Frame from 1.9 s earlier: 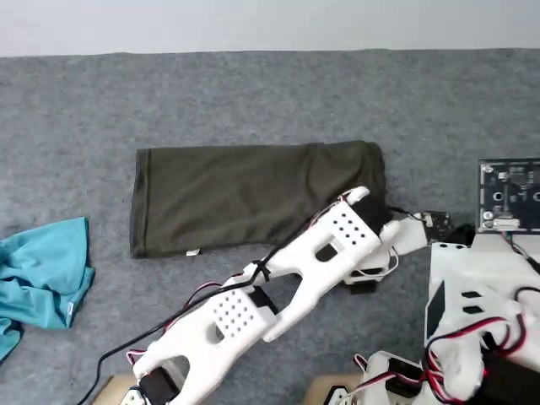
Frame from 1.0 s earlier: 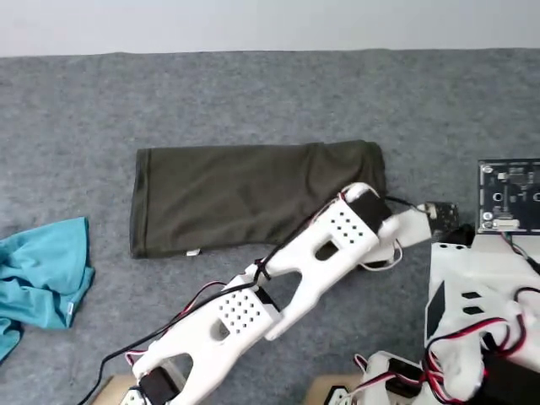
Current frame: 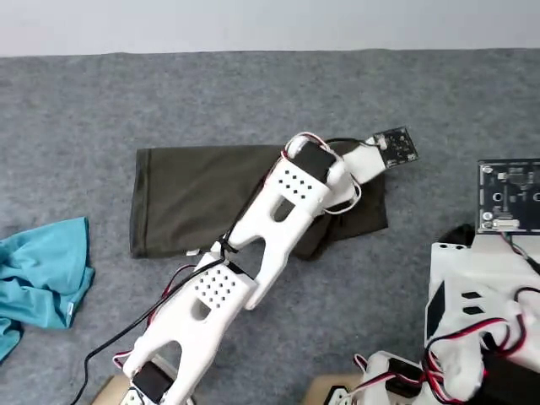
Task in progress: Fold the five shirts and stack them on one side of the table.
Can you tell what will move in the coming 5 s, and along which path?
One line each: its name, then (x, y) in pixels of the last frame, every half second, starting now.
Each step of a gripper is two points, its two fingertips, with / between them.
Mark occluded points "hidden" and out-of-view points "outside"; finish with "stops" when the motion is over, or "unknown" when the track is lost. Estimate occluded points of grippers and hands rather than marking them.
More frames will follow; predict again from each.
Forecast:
left gripper: (310, 200)/(321, 213) (303, 196)/(315, 209) (311, 216)/(319, 226) (306, 237)/(312, 244) (305, 234)/(310, 239) (298, 208)/(303, 213) (285, 194)/(291, 200) (268, 185)/(274, 189) (264, 173)/(270, 177) (277, 185)/(283, 190) (268, 207)/(274, 211)
right gripper: (463, 228)/(471, 228) (463, 228)/(471, 228) (463, 228)/(471, 228) (463, 228)/(471, 228) (461, 230)/(469, 230) (461, 231)/(468, 231) (458, 235)/(466, 235) (456, 239)/(463, 238) stops

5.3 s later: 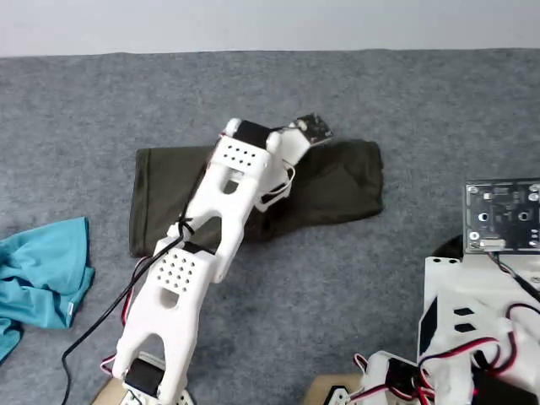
left gripper: (256, 209)/(262, 213) (269, 194)/(275, 198) (249, 153)/(256, 156) (174, 135)/(180, 137) (132, 152)/(138, 153) (110, 164)/(117, 164) (91, 174)/(98, 173) outside outside outside outside
right gripper: (456, 239)/(463, 238) (456, 239)/(463, 238) (460, 214)/(467, 214) (384, 175)/(391, 174) (370, 182)/(377, 180) (356, 175)/(362, 173) (336, 163)/(343, 160) (251, 178)/(258, 175) (193, 204)/(209, 191) (165, 227)/(185, 202) (158, 230)/(174, 204)

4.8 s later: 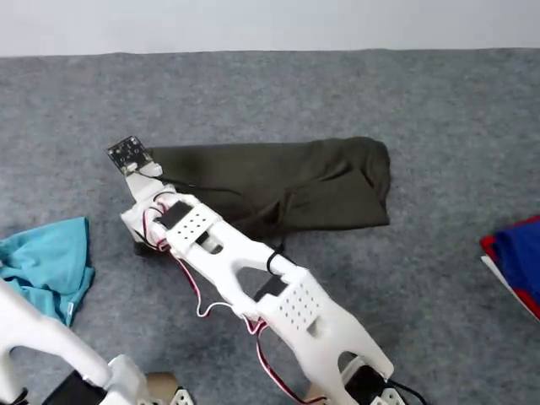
dark olive shirt: (260, 192) (257, 192) (256, 194) (258, 193) (270, 190) (291, 177) (309, 174) (318, 180) stops
left gripper: outside outside outside outside outside (7, 246)/(13, 242) (15, 238)/(21, 236) stops
right gripper: (160, 233)/(179, 205) (155, 224)/(167, 202) (156, 220)/(163, 208) (164, 205)/(168, 199) (196, 183)/(201, 178) (256, 151)/(262, 149) (304, 146)/(311, 144) (342, 158)/(348, 157) (359, 166)/(368, 164) (373, 172)/(385, 169) (386, 178)/(401, 174)

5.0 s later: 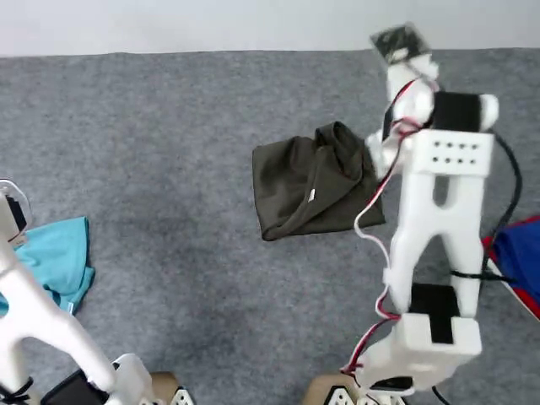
dark olive shirt: (319, 184) (320, 184) (321, 184) (322, 184) (322, 184) (327, 182) (329, 181) stops
left gripper: (17, 236)/(23, 234) (18, 235)/(24, 233) (20, 233)/(26, 231) (31, 227)/(37, 225) (35, 227)/(41, 225) stops
right gripper: (386, 178)/(401, 174) (338, 190)/(345, 187) (351, 199)/(358, 196) (370, 194)/(377, 191) (335, 173)/(342, 170) (346, 162)/(353, 160) (344, 170)/(351, 168) (362, 196)/(369, 194) (375, 206)/(382, 205) (384, 206)/(391, 205) (393, 207)/(400, 205)

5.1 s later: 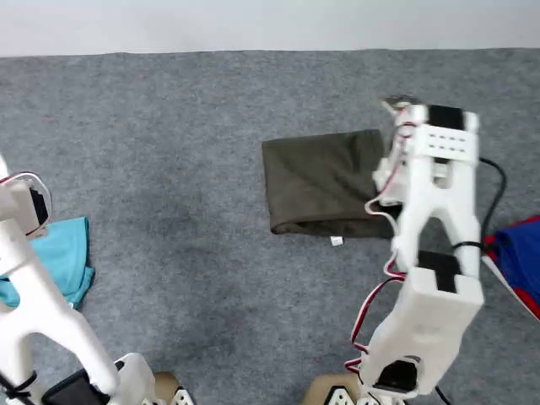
dark olive shirt: (332, 184) (339, 187) (335, 187) (333, 187) (332, 187) (332, 187) (332, 187) (332, 187) (332, 188) (340, 193) (374, 205)
left gripper: (35, 228)/(41, 225) (50, 222)/(56, 220) (53, 221)/(59, 219) (54, 222)/(60, 220) (54, 222)/(60, 220) (54, 222)/(60, 220) (56, 224)/(62, 223) stops
right gripper: (395, 207)/(402, 205) (403, 221)/(409, 220) (393, 193)/(400, 192) (378, 177)/(385, 176) (365, 176)/(375, 174) (355, 187)/(374, 186) (349, 203)/(383, 202) (349, 203)/(385, 202) (350, 206)/(374, 205) (369, 208)/(376, 205) (413, 204)/(417, 199)

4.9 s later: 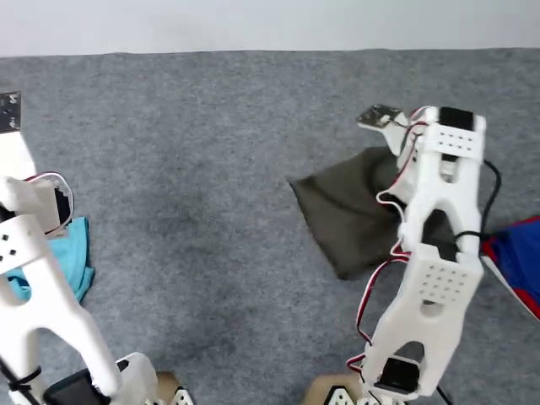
dark olive shirt: (371, 209) (387, 188) (387, 188) (387, 188) (387, 188) (387, 187) (387, 186) (422, 181) (465, 174) (509, 168) (529, 182)
right gripper: (408, 208)/(413, 203) (430, 187)/(434, 180) (429, 176)/(441, 165) (408, 176)/(434, 181) (393, 191)/(422, 202) (391, 198)/(412, 207) (393, 204)/(402, 208) (430, 198)/(437, 202) (476, 190)/(482, 194) (522, 181)/(528, 186) outside

